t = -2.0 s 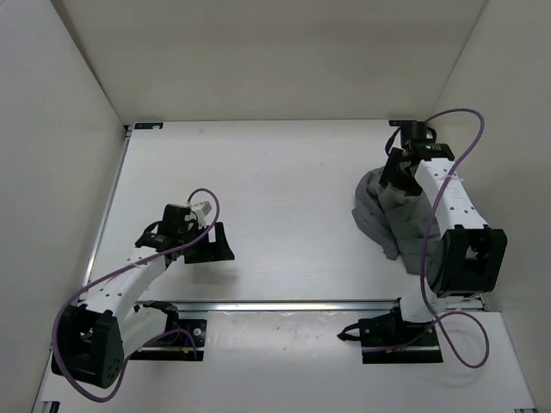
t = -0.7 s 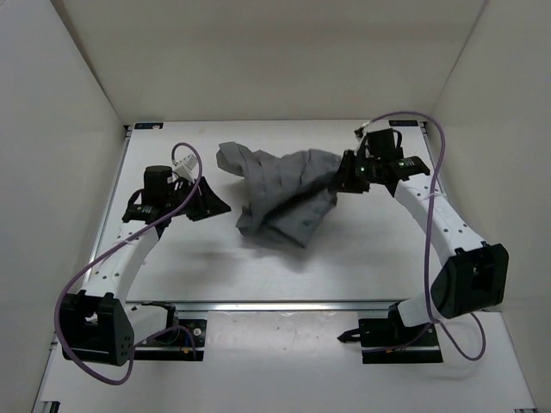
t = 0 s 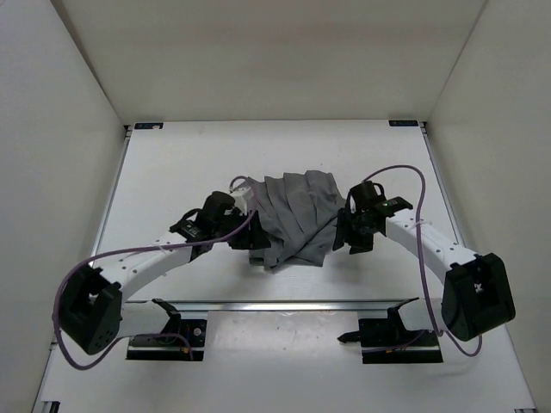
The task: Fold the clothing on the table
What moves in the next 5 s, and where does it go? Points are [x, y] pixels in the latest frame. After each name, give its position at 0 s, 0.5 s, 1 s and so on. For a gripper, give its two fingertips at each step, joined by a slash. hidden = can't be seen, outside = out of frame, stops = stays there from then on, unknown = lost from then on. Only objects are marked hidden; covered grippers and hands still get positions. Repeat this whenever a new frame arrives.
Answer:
grey pleated skirt: [292, 217] [292, 217] [308, 198] [284, 210] [260, 224] [262, 223] [267, 222] [272, 221] [272, 226] [272, 226] [286, 229]
robot's left gripper: [258, 244]/[270, 244] [280, 250]/[295, 252] [332, 174]/[332, 174] [239, 243]/[239, 243] [234, 262]/[234, 262] [230, 243]/[230, 243] [229, 129]/[229, 129] [222, 257]/[228, 255] [218, 269]/[236, 267] [229, 280]/[229, 280] [229, 272]/[229, 272]
robot's right gripper: [335, 248]/[350, 251] [337, 241]/[353, 246] [344, 241]/[359, 246] [336, 229]/[353, 236] [319, 260]/[337, 265] [314, 242]/[317, 242] [341, 139]/[344, 140] [337, 260]/[340, 261] [333, 266]/[336, 267] [336, 257]/[339, 258] [342, 275]/[345, 275]

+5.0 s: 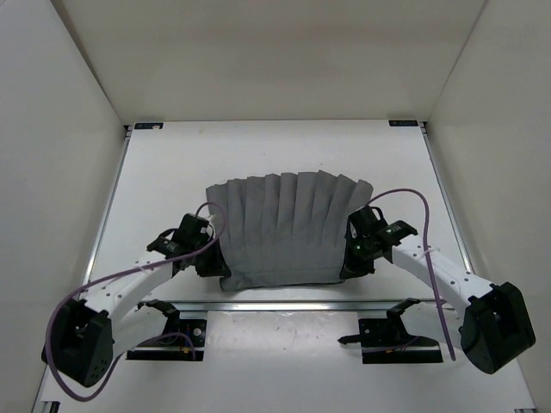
grey pleated skirt: [286, 229] [289, 216] [293, 203] [296, 190] [292, 191] [294, 199] [284, 221] [278, 228] [280, 227] [286, 220] [296, 206]
robot's left gripper: [229, 272]/[229, 272] [225, 193]/[236, 186] [221, 183]/[236, 170] [229, 180]/[244, 172] [250, 184]/[250, 184] [240, 186]/[240, 186] [238, 218]/[238, 217] [215, 215]/[227, 206] [214, 240]/[229, 233] [225, 256]/[225, 256] [255, 234]/[255, 234]
robot's right gripper: [342, 275]/[345, 276] [329, 176]/[338, 180] [336, 177]/[347, 181] [319, 169]/[329, 170] [305, 180]/[308, 180] [319, 187]/[322, 187] [334, 205]/[337, 205] [322, 182]/[335, 183] [350, 231]/[368, 239] [340, 228]/[342, 230] [339, 183]/[341, 183]

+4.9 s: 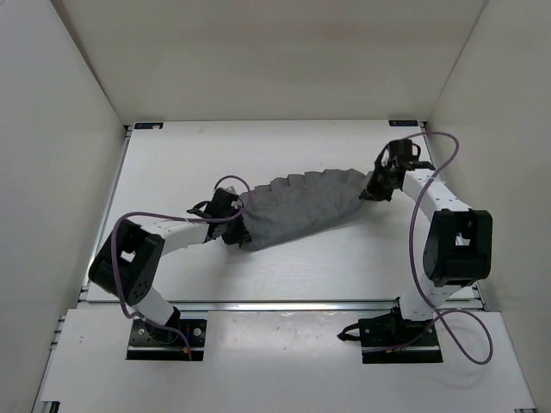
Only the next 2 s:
grey pleated skirt: [300, 206] [285, 208] [281, 209] [290, 209] [298, 209]
robot's left gripper: [249, 239]/[249, 239] [256, 233]/[256, 233] [246, 240]/[250, 237] [216, 223]/[222, 219] [210, 229]/[219, 222]
robot's right gripper: [360, 196]/[362, 198] [261, 205]/[263, 204] [255, 235]/[257, 235] [281, 225]/[284, 225] [265, 222]/[286, 219]

